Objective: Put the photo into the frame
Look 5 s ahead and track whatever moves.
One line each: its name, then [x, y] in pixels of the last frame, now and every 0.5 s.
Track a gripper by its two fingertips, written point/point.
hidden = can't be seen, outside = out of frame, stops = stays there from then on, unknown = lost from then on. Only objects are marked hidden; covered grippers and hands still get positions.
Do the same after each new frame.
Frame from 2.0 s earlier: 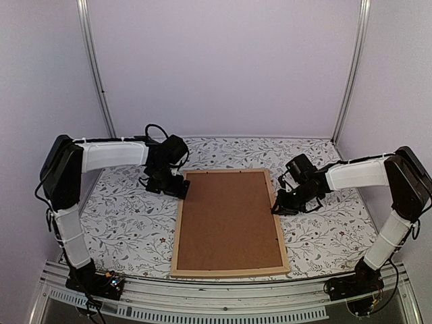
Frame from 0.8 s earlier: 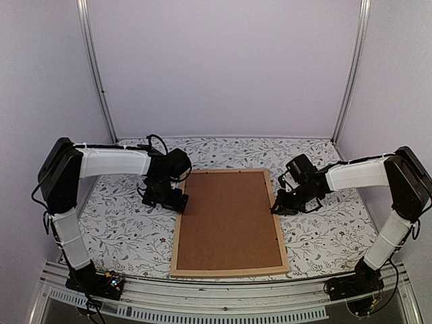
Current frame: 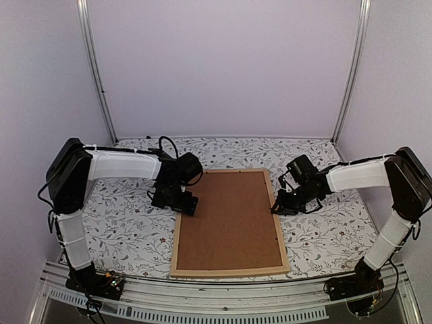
robot's left gripper: [165, 208]/[190, 215] [157, 214]/[183, 220] [149, 233]/[176, 240] [151, 238]/[179, 244] [147, 240]/[175, 246] [149, 241]/[176, 248] [150, 241]/[178, 248] [151, 239]/[178, 249] [152, 236]/[179, 249] [168, 237]/[194, 249] [158, 238]/[185, 247]

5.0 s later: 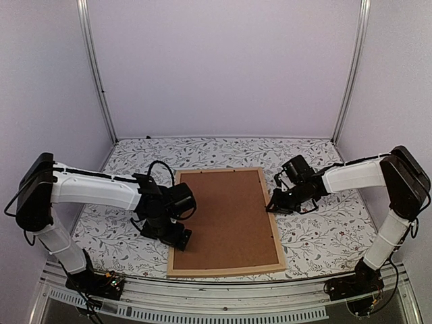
wooden picture frame with brown backing: [223, 222] [223, 222] [223, 222] [223, 222] [223, 222] [223, 222] [223, 222] [223, 222] [226, 220] [234, 220] [238, 220]
robot's left gripper: [157, 238]/[184, 247] [148, 234]/[176, 241] [145, 237]/[173, 244] [146, 238]/[173, 246] [148, 238]/[175, 247] [149, 238]/[176, 248] [155, 237]/[182, 248] [154, 212]/[181, 215] [155, 182]/[178, 181] [166, 171]/[186, 173] [181, 169]/[197, 172]
robot's right gripper: [267, 211]/[271, 211] [267, 211]/[271, 211] [267, 211]/[271, 211] [267, 211]/[271, 211] [267, 211]/[271, 211] [267, 211]/[271, 211] [267, 211]/[271, 212] [266, 210]/[270, 211] [269, 207]/[273, 207] [277, 201]/[280, 201] [281, 192]/[291, 190]

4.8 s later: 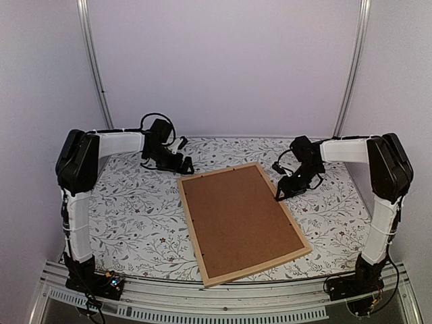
wooden picture frame with brown backing: [238, 220] [238, 220] [238, 220] [238, 222] [237, 223] [237, 223] [236, 222] [234, 221] [228, 216] [231, 214] [232, 216]
robot's left gripper: [174, 170]/[192, 172] [188, 174]/[201, 178] [192, 175]/[198, 177] [175, 182]/[179, 182] [156, 192]/[176, 190] [163, 174]/[183, 171] [170, 174]/[189, 171] [180, 179]/[196, 178] [166, 187]/[181, 187] [166, 232]/[181, 235] [154, 204]/[177, 205]
robot's right gripper: [278, 199]/[286, 197] [283, 188]/[293, 187] [286, 191]/[297, 191] [289, 190]/[302, 192] [294, 201]/[313, 207] [296, 239]/[317, 244] [294, 250]/[314, 256] [285, 242]/[306, 249] [279, 215]/[300, 223] [269, 178]/[286, 183] [265, 175]/[283, 176]

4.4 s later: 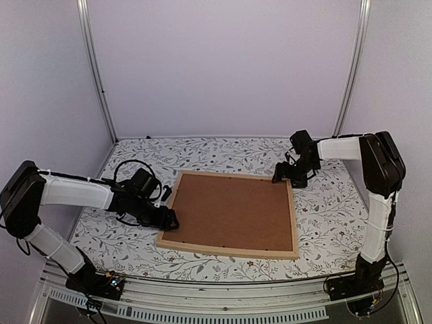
robot's left gripper: [163, 224]/[179, 226] [157, 207]/[180, 209] [153, 206]/[172, 205] [160, 203]/[172, 202] [163, 200]/[171, 199] [166, 197]/[171, 197] stops
robot's right gripper: [272, 182]/[289, 187] [262, 176]/[280, 178] [273, 173]/[292, 173] [278, 185]/[295, 185] [282, 179]/[299, 179] [285, 179]/[301, 178] [286, 181]/[301, 179] [282, 186]/[296, 183] [280, 188]/[294, 184] [275, 189]/[289, 185] [282, 183]/[296, 179]

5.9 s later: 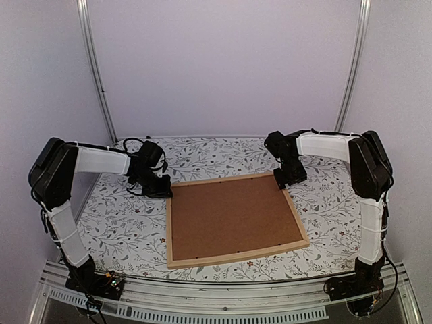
robot's right gripper: [284, 187]/[298, 182] [282, 187]/[295, 182] [280, 188]/[293, 182] [274, 190]/[287, 185] [273, 192]/[287, 186] [291, 205]/[306, 199] [295, 215]/[312, 209] [292, 217]/[314, 209] [294, 217]/[320, 208] stops

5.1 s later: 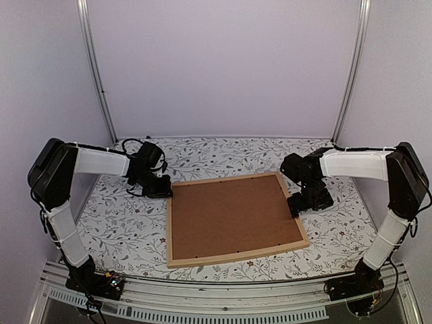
robot's left gripper: [167, 196]/[172, 195] [167, 196]/[172, 195] [167, 196]/[172, 195] [167, 196]/[172, 196] [167, 196]/[172, 195] [167, 196]/[172, 195] [167, 196]/[172, 195] [167, 196]/[172, 195] [165, 196]/[174, 195] [154, 187]/[172, 186] [146, 194]/[165, 195]
robot's right gripper: [296, 216]/[322, 208] [294, 217]/[319, 208] [293, 218]/[317, 208] [292, 219]/[315, 205] [289, 220]/[309, 202] [285, 222]/[305, 204] [273, 203]/[297, 201] [281, 194]/[297, 196] [282, 199]/[291, 200] [287, 200]/[291, 201] [289, 205]/[293, 207]

